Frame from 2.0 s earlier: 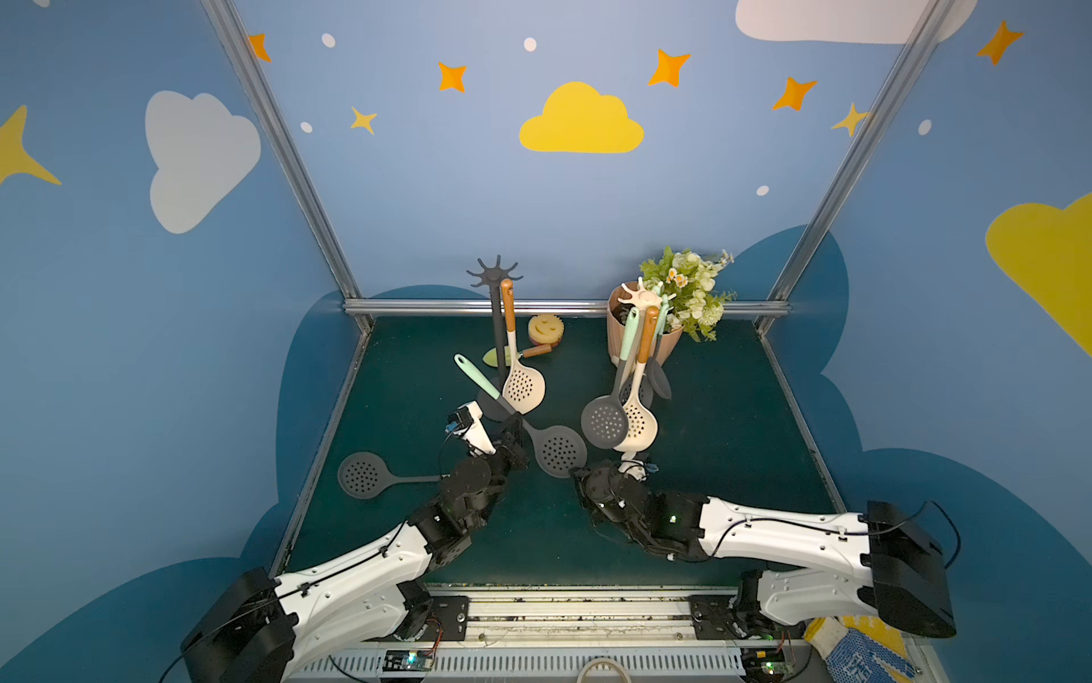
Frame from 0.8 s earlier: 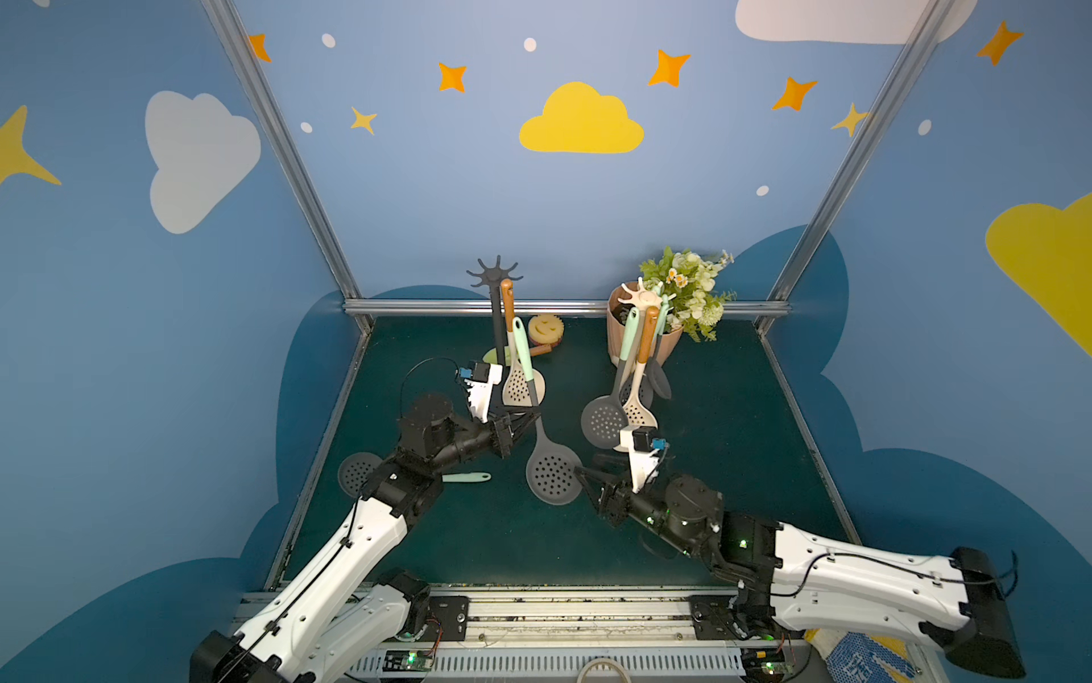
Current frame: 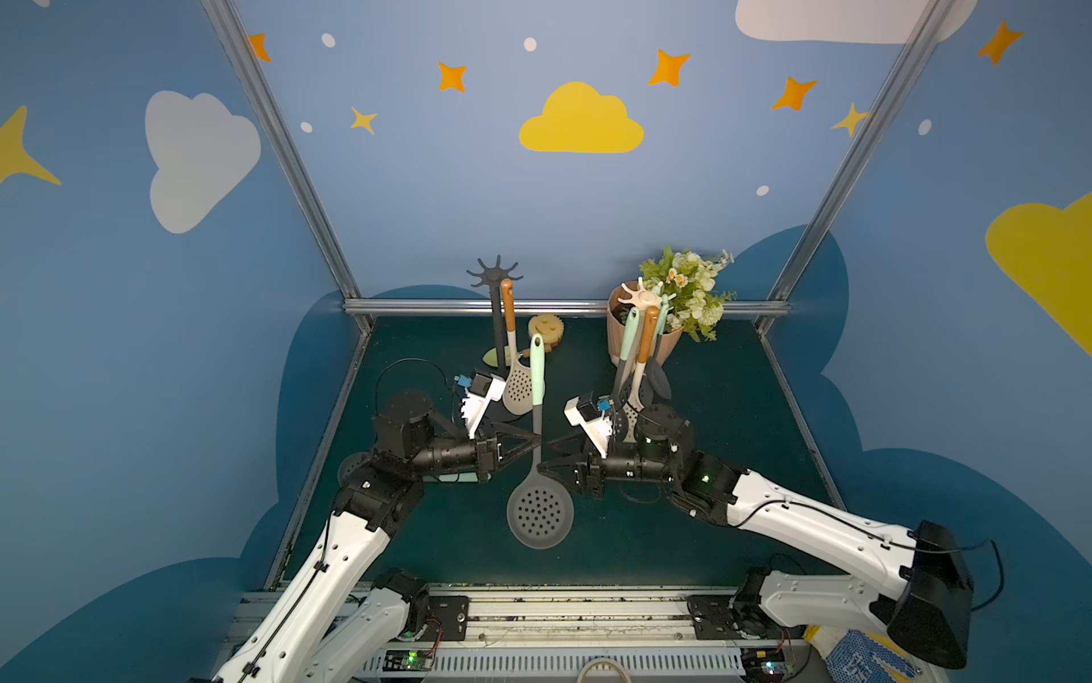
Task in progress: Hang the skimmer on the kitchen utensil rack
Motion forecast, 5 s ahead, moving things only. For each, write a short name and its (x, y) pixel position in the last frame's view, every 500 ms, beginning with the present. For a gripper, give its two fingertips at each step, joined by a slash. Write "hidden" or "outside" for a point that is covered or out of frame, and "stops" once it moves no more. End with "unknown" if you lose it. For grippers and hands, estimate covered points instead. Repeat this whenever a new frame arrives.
grey skimmer with mint handle: (537, 461) (536, 458) (534, 456) (534, 453) (533, 454) (518, 441) (496, 417) (494, 404) (495, 394) stops
left gripper: (539, 437)/(539, 444) (537, 434)/(537, 441) (536, 432)/(536, 439) (536, 431)/(536, 438) (532, 416)/(533, 430) (477, 397)/(484, 417) (428, 389)/(441, 412) stops
right gripper: (543, 442)/(539, 468) (529, 442)/(527, 458) (531, 446)/(531, 454) (531, 444)/(531, 453) (529, 445)/(529, 452) (513, 434)/(513, 441) (492, 405)/(492, 412) (491, 394)/(491, 401) (493, 386)/(493, 393) stops

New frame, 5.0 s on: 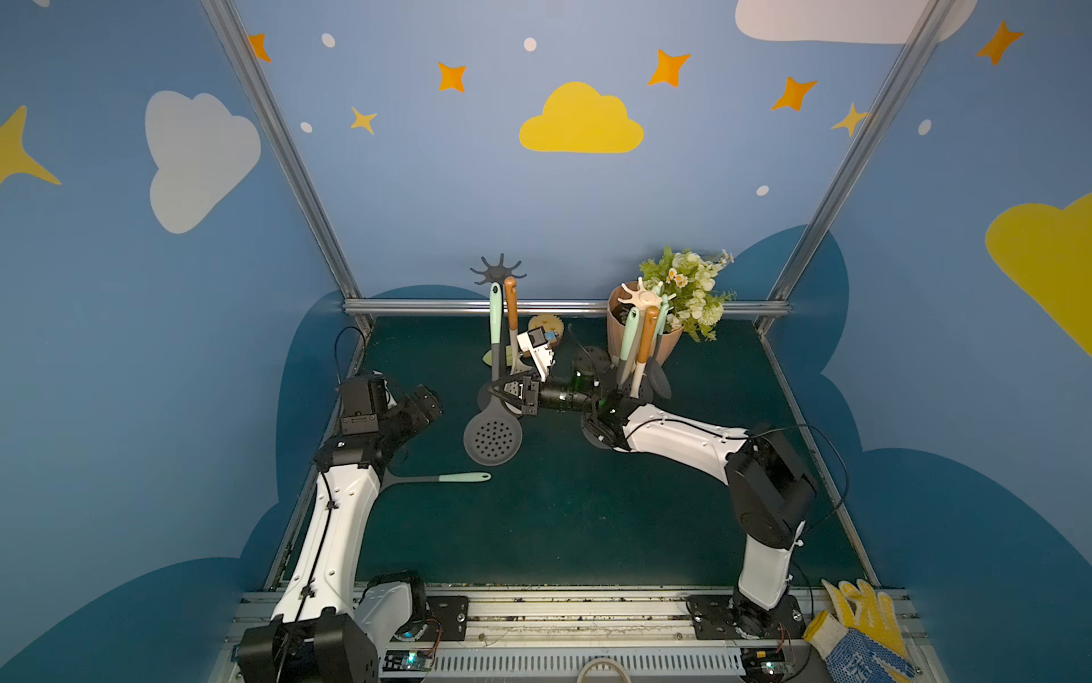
grey skimmer with mint handle: (495, 391) (493, 380) (493, 379) (496, 379) (498, 366) stops
right gripper: (493, 382)/(493, 389) (490, 373)/(490, 380) (488, 371)/(488, 377) (494, 372)/(494, 379) (493, 365)/(493, 379) (492, 376)/(490, 393) (503, 444)/(499, 462) (494, 491)/(490, 507) (472, 491)/(470, 508) (466, 480)/(464, 500) (466, 476)/(465, 492)

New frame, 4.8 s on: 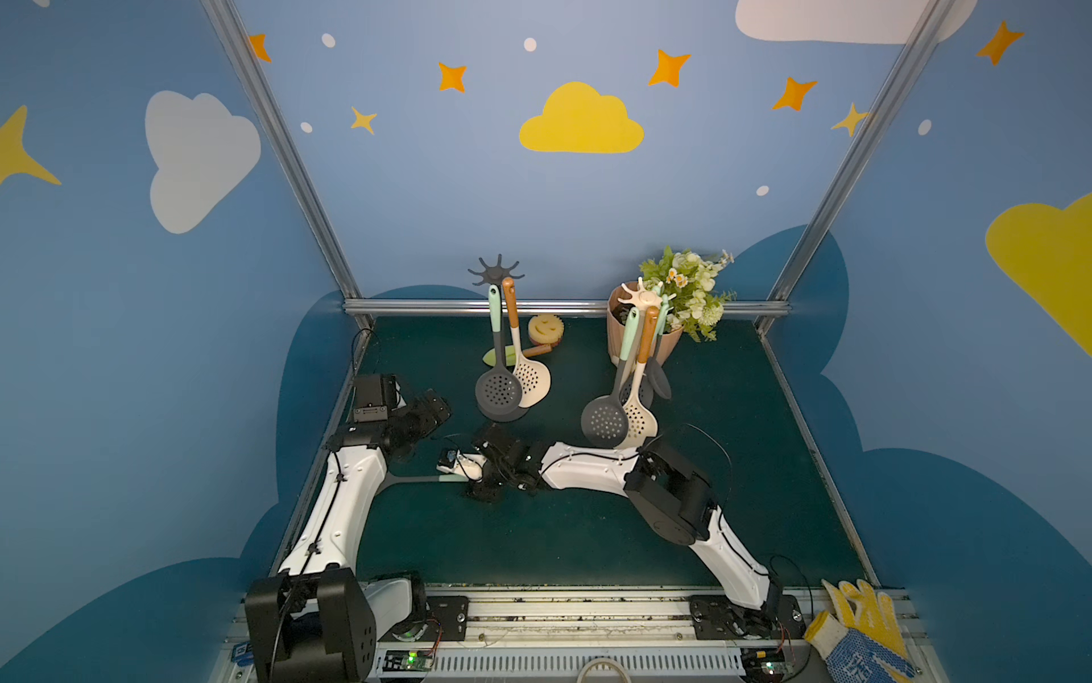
grey skimmer with mint handle: (403, 476) (403, 478) (441, 488) (477, 500) (481, 502) (481, 500) (481, 500) (481, 500) (481, 500) (487, 505) (496, 513)
left gripper: (437, 391)/(450, 415) (437, 391)/(450, 415) (438, 390)/(452, 414) (446, 393)/(459, 417) (468, 411)/(476, 437) (494, 454)/(497, 479) (501, 489)/(501, 513) (500, 492)/(497, 515) (504, 497)/(503, 511) (511, 501)/(512, 510) (520, 505)/(522, 513)
right gripper: (467, 475)/(466, 495) (464, 478)/(464, 487) (499, 491)/(499, 500) (537, 502)/(537, 514) (564, 503)/(566, 523) (601, 500)/(608, 522) (612, 486)/(623, 510) (613, 489)/(624, 511) (610, 492)/(622, 513) (614, 490)/(625, 511) (621, 484)/(630, 507)

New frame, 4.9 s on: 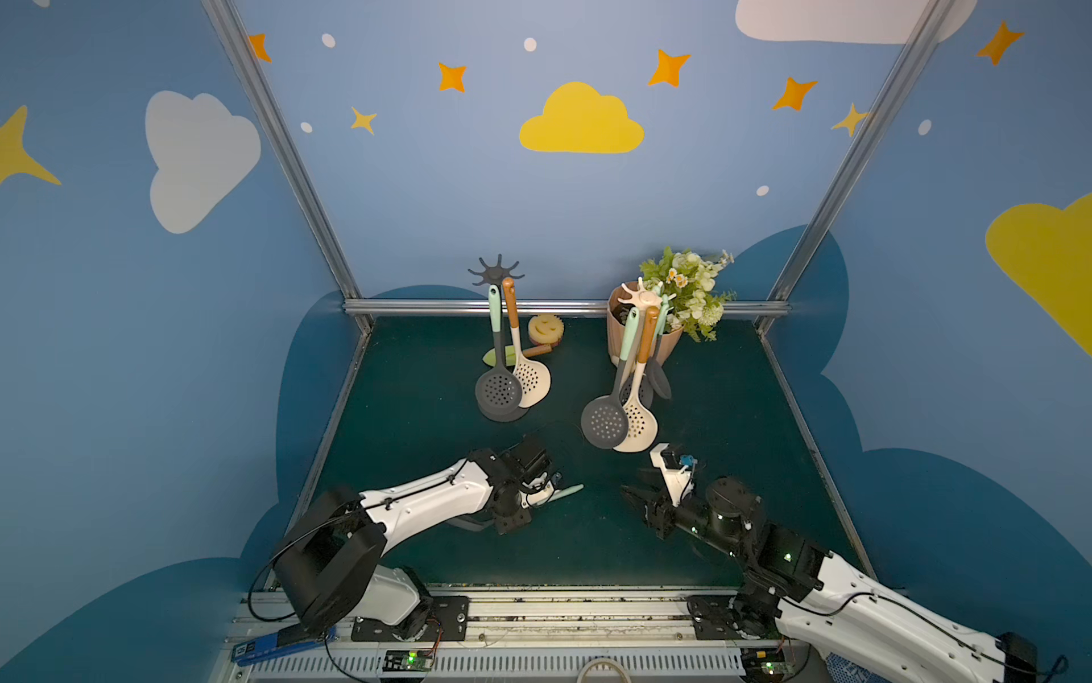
grey skimmer with mint handle: (495, 512) (499, 517) (510, 514) (519, 515) (525, 520) (526, 519) (520, 517) (520, 515) (533, 506) (536, 498) (515, 476)
left gripper: (519, 504)/(520, 512) (526, 508)/(528, 517) (536, 506)/(538, 515) (544, 508)/(546, 517) (551, 513)/(552, 521) (551, 511)/(553, 520) (545, 507)/(547, 515) (540, 503)/(544, 510) (548, 492)/(553, 499) (548, 486)/(553, 493) (522, 464)/(528, 469)
right gripper: (621, 485)/(630, 507) (622, 481)/(631, 504) (628, 481)/(636, 504) (625, 483)/(631, 504) (610, 489)/(616, 507) (600, 488)/(605, 503) (595, 477)/(600, 490) (592, 462)/(595, 476) (595, 448)/(600, 461) (590, 431)/(598, 456) (591, 423)/(601, 450)

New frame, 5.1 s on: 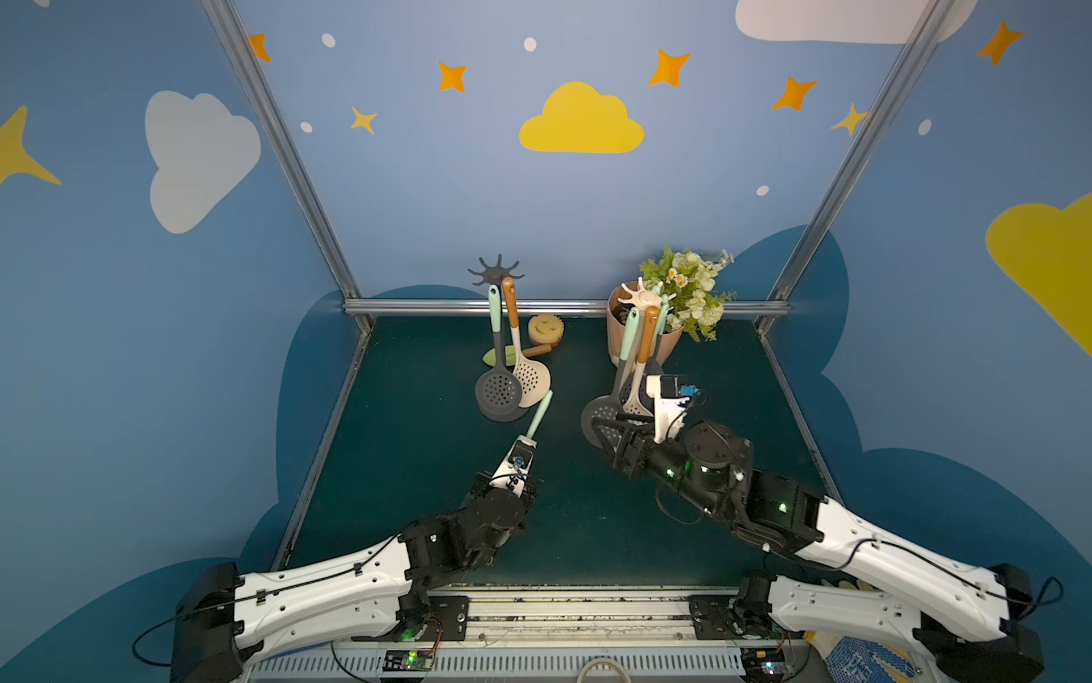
grey skimmer with mint handle: (510, 471) (467, 418) (452, 402) (457, 387) (456, 373) (459, 369) (463, 365) (466, 362) (473, 360) stops
left gripper: (515, 459)/(522, 463) (464, 410)/(473, 410) (448, 391)/(456, 391) (458, 375)/(466, 375) (458, 361)/(467, 361) (461, 357)/(470, 357) (464, 355)/(474, 355) (457, 357)/(472, 358) (433, 376)/(450, 375) (408, 394)/(428, 391) (409, 389)/(421, 413)
right gripper: (592, 422)/(602, 449) (609, 454)/(621, 478) (600, 449)/(612, 471) (599, 441)/(610, 463) (597, 435)/(607, 457) (600, 430)/(610, 452) (603, 426)/(613, 449) (607, 425)/(617, 449) (620, 423)/(630, 448) (633, 422)/(643, 447) (718, 388)/(712, 415)

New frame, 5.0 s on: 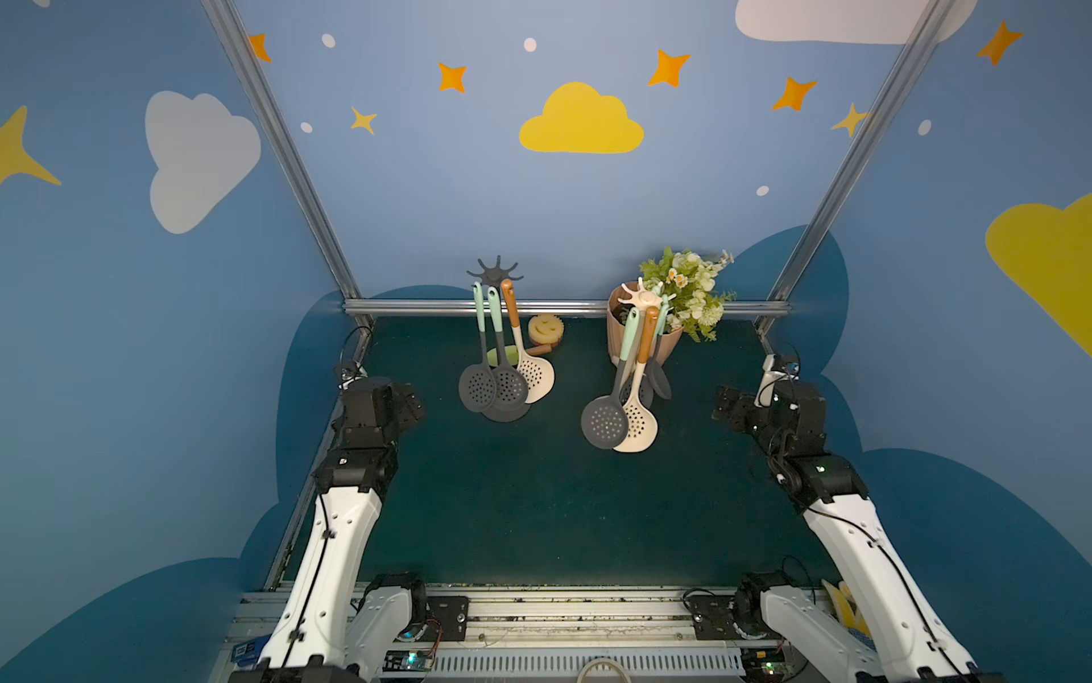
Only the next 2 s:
left gripper: (409, 389)/(421, 413) (420, 418)/(430, 437) (426, 411)/(437, 433) (436, 416)/(446, 439) (444, 423)/(452, 446)
right gripper: (718, 388)/(712, 415) (732, 406)/(718, 429) (716, 414)/(705, 436) (703, 421)/(694, 442) (696, 425)/(689, 446)

